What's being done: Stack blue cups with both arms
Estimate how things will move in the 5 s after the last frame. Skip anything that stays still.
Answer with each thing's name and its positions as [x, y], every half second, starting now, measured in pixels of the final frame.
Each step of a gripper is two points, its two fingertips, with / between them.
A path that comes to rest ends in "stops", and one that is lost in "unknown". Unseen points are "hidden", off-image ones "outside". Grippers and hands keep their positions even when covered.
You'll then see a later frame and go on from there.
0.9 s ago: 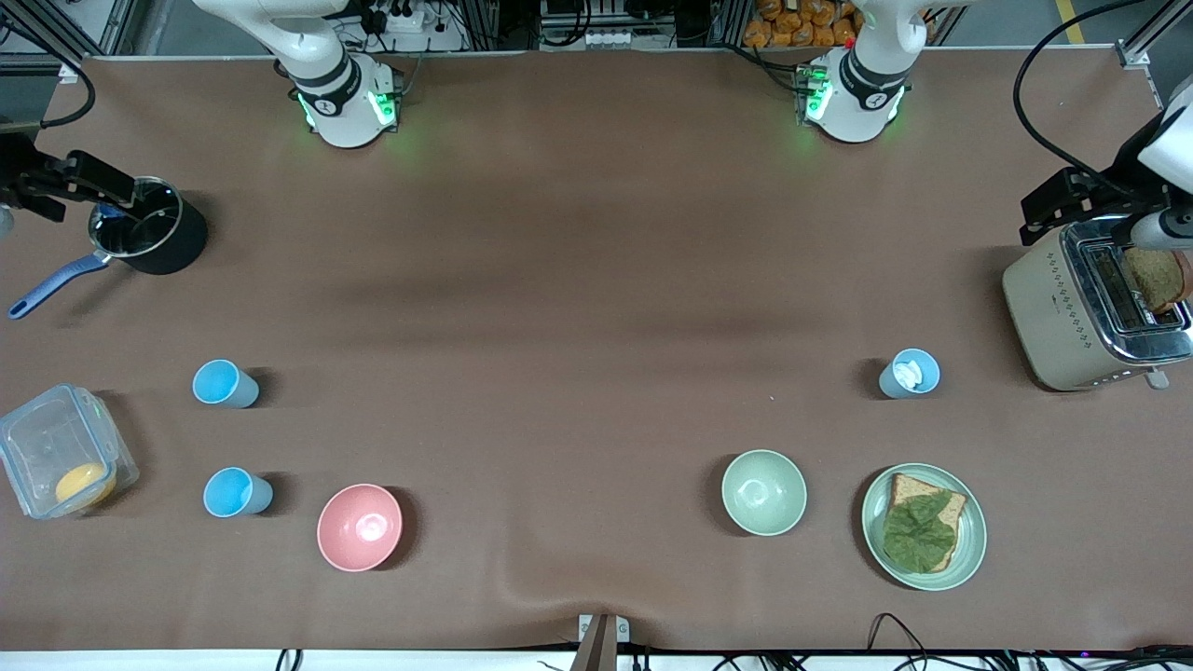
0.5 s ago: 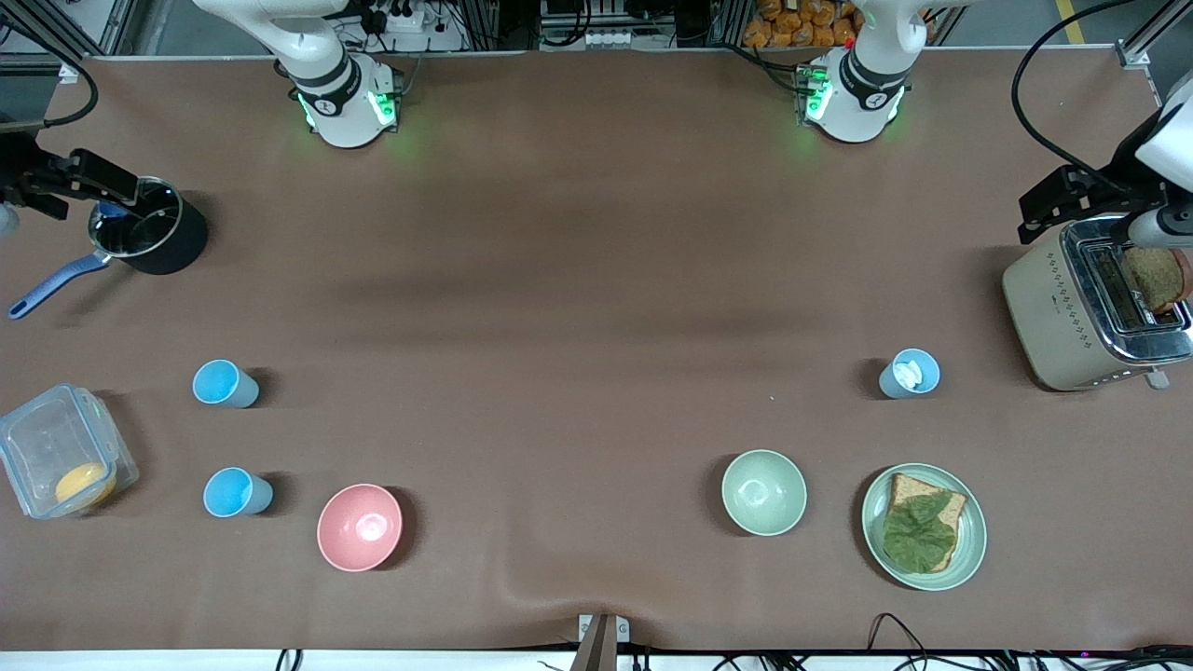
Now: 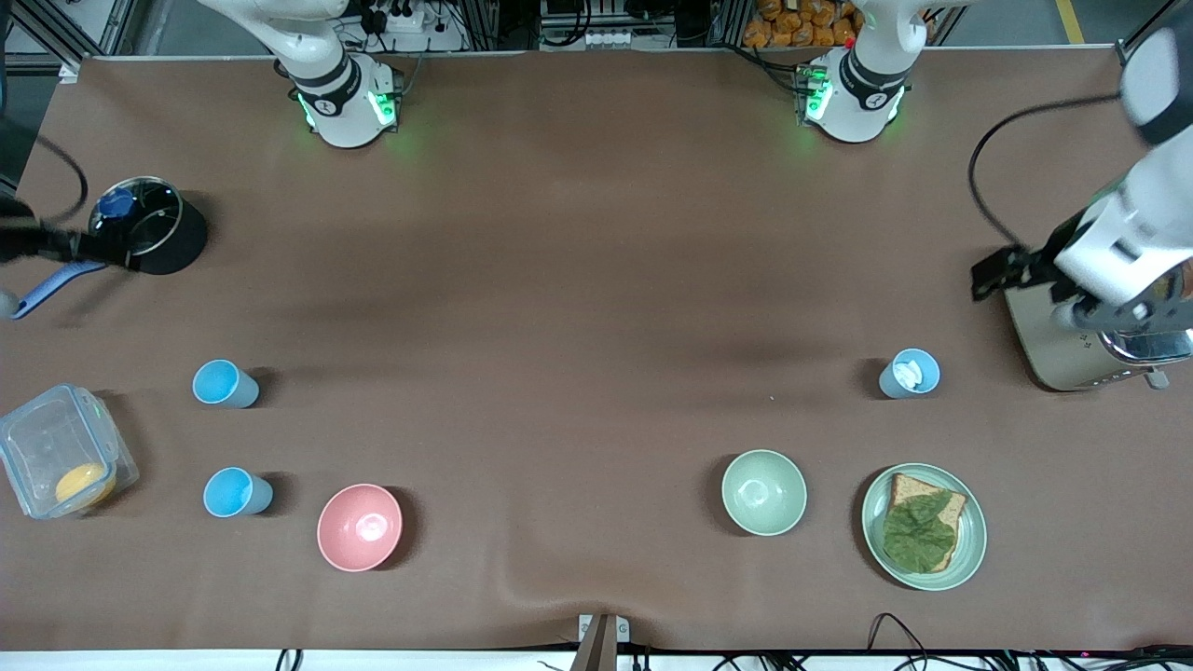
pale blue cup with white contents: [910, 373] [910, 373] [910, 373] [910, 373] [892, 375] [805, 368] [660, 303] [571, 266] [573, 273] stops
bright blue cup: [226, 384] [226, 384] [226, 384] [226, 384] [226, 384] [224, 380] [247, 327] [286, 281] [349, 244] [426, 235] [509, 235]
robot's left gripper: [978, 295]/[1050, 296] [933, 352]/[992, 351] [925, 381]/[976, 379] [912, 382]/[950, 380] [920, 380]/[924, 380] [820, 375]/[821, 375] [636, 291]/[637, 291] [589, 263]/[591, 263] [572, 281]/[597, 276] [652, 281]/[711, 260] [813, 317]/[879, 301]
robot's right gripper: [74, 256]/[136, 264] [116, 303]/[170, 313] [144, 342]/[193, 353] [150, 367]/[196, 375] [177, 379]/[215, 386] [210, 384]/[213, 384] [225, 344]/[227, 344] [261, 267]/[263, 267] [339, 237]/[341, 238] [410, 237]/[412, 238] [503, 232]/[504, 233]

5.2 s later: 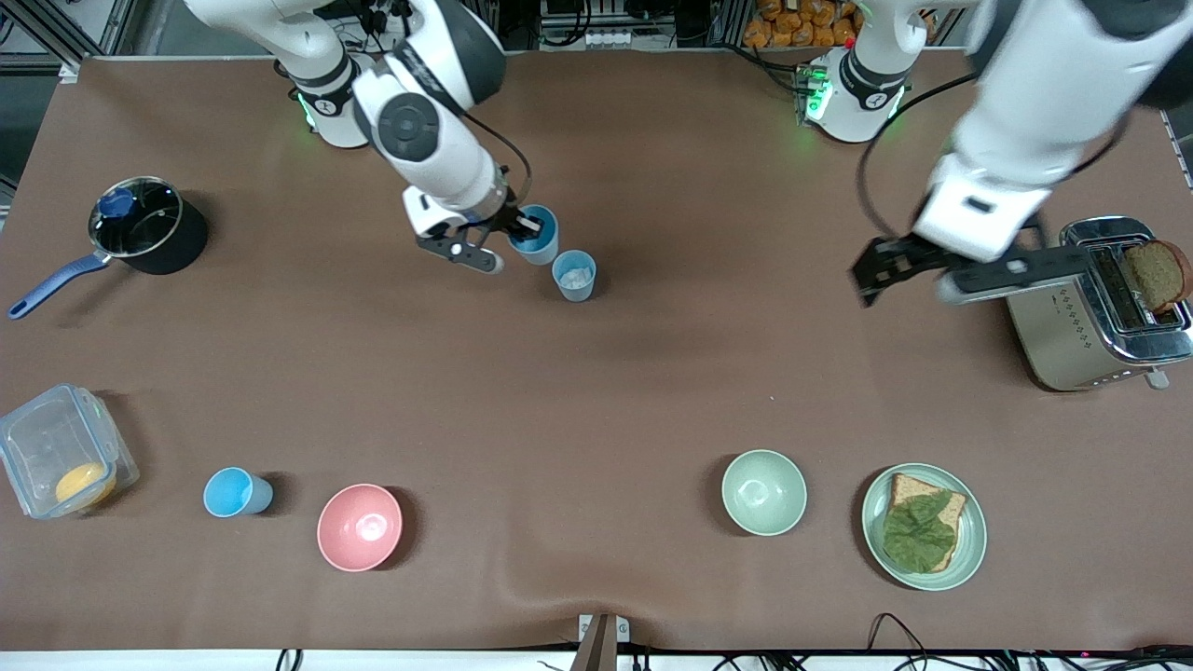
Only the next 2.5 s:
bright blue cup: [535, 235] [559, 252] [567, 258] stops
robot's left gripper: [869, 300]/[940, 287] [1012, 247]/[1093, 242] [1013, 240]/[1094, 235] [1017, 239]/[1098, 233] stops
robot's right gripper: [520, 236]/[522, 236] [547, 253]/[548, 254] [555, 256]/[557, 256] [541, 252]/[564, 264] [461, 252]/[511, 270] [314, 248]/[372, 253]

